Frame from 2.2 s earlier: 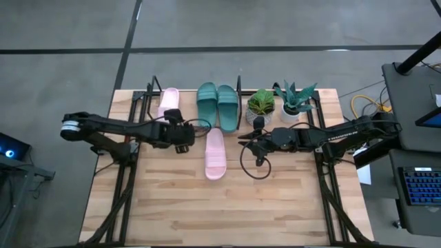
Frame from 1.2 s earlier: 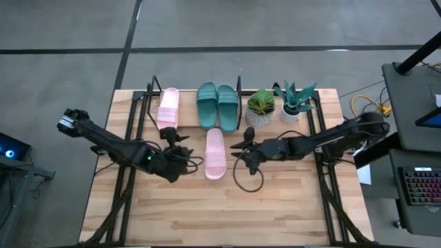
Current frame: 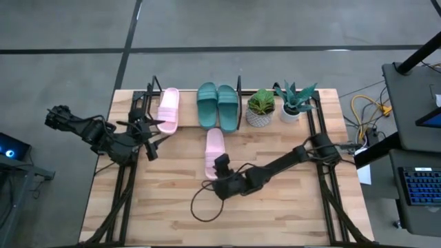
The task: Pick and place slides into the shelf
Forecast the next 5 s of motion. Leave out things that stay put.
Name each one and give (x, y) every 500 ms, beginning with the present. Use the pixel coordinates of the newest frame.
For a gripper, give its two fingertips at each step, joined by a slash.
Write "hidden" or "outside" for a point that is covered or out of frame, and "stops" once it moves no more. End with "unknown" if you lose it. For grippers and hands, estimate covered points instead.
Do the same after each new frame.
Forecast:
pink slide sandal: (215, 154) (215, 152) (214, 151) (213, 145) (213, 140) (205, 142) (196, 136) (188, 124) (187, 118) (186, 112) (187, 114)
robot's left gripper: (165, 121)/(170, 134) (167, 125)/(172, 137) (167, 125)/(172, 137) (167, 125)/(172, 138) (167, 125)/(172, 138) (165, 123)/(170, 136) (161, 119)/(166, 131) (151, 112)/(156, 123) stops
robot's right gripper: (214, 171)/(213, 166) (217, 167)/(215, 162) (217, 159)/(216, 155) (216, 153)/(216, 151) (216, 147)/(216, 147) (209, 151)/(209, 151) (201, 138)/(201, 138) (194, 119)/(194, 119) (192, 116)/(192, 116) (188, 111)/(188, 111) (191, 114)/(191, 114)

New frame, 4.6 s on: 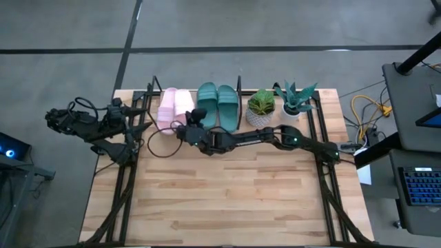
robot's left gripper: (152, 113)/(157, 124) (152, 113)/(157, 125) (153, 113)/(157, 125) (153, 114)/(157, 126) (154, 115)/(158, 127) (168, 141)/(167, 154) (170, 146)/(170, 146) (174, 141)/(174, 141) (171, 142)/(171, 142) (174, 148)/(174, 148) (174, 147)/(174, 147)
robot's right gripper: (187, 112)/(187, 112) (191, 113)/(191, 113) (189, 116)/(189, 116) (189, 126)/(191, 121) (178, 140)/(179, 130) (184, 145)/(184, 142) (215, 133)/(215, 133) (226, 132)/(226, 132) (229, 134)/(229, 133) (231, 134)/(231, 134) (248, 143)/(248, 143)

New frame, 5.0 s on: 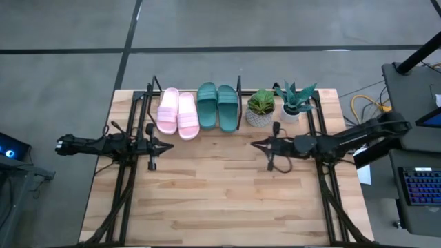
robot's right gripper: (248, 143)/(248, 143) (267, 131)/(267, 131) (280, 135)/(280, 135) (279, 140)/(279, 140) stops

